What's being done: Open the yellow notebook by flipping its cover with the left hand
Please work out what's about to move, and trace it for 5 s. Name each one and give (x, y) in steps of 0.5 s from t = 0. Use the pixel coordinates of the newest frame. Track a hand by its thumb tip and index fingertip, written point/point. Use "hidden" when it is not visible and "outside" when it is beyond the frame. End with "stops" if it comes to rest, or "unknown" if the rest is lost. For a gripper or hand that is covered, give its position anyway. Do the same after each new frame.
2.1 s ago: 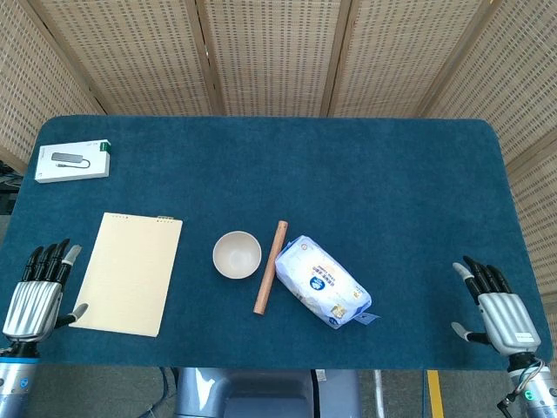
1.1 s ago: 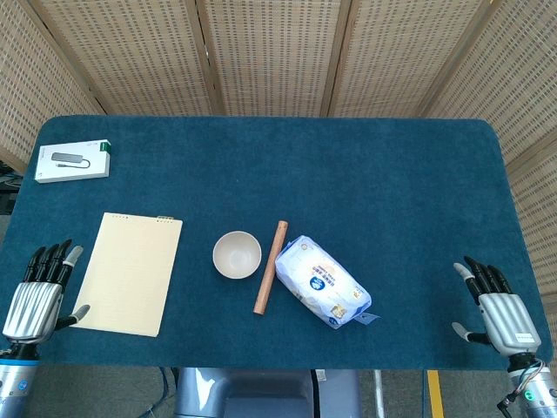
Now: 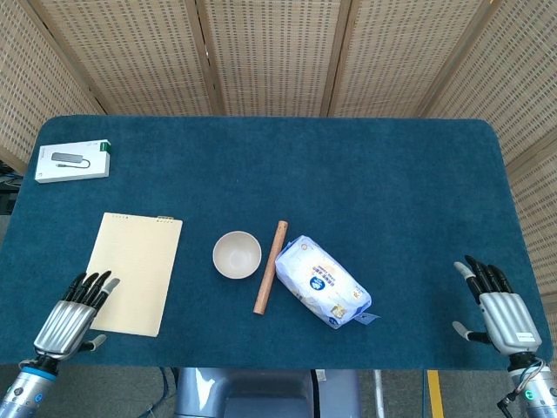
yellow notebook: (128, 274) (128, 274) (128, 274) (128, 274) (130, 273) (130, 273) (130, 273) (130, 273) (131, 266) stops
left robot hand: (104, 337)/(118, 280) (105, 338)/(120, 296) (104, 338)/(117, 305) (106, 335)/(118, 303) (113, 330)/(124, 299) (114, 333)/(127, 302) (113, 330)/(125, 300) (113, 329)/(125, 299) (115, 320)/(123, 296) (113, 315)/(121, 296) (112, 314)/(118, 299)

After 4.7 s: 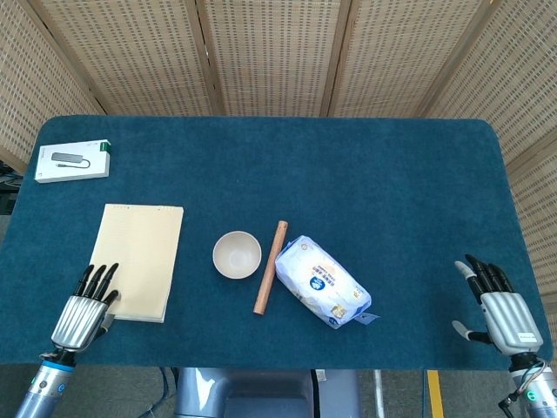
yellow notebook: (131, 263) (131, 264) (130, 268) (125, 281) (120, 296) (115, 307) (115, 307) (114, 304) (114, 300) (114, 280) (121, 263)
left robot hand: (113, 314)/(119, 297) (111, 314)/(117, 300) (106, 318)/(110, 305) (94, 332)/(99, 319) (84, 351)/(89, 337) (76, 366)/(82, 352) (77, 328)/(81, 317) (91, 274)/(94, 262) (103, 226)/(106, 214) (107, 181)/(108, 169) (114, 166)/(113, 136)

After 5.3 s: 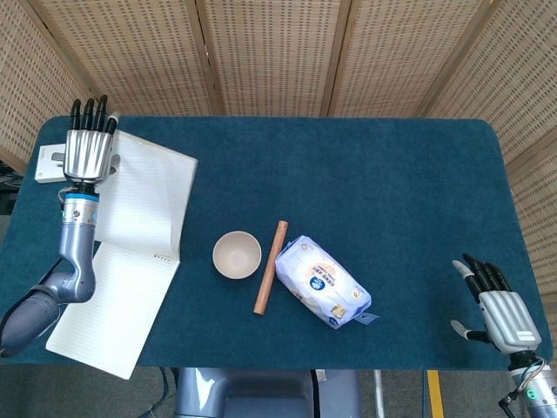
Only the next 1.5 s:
yellow notebook: (125, 253) (135, 263) stops
left robot hand: (118, 157)/(117, 116) (114, 158)/(110, 101) (114, 182)/(113, 126) (96, 283)/(98, 227)

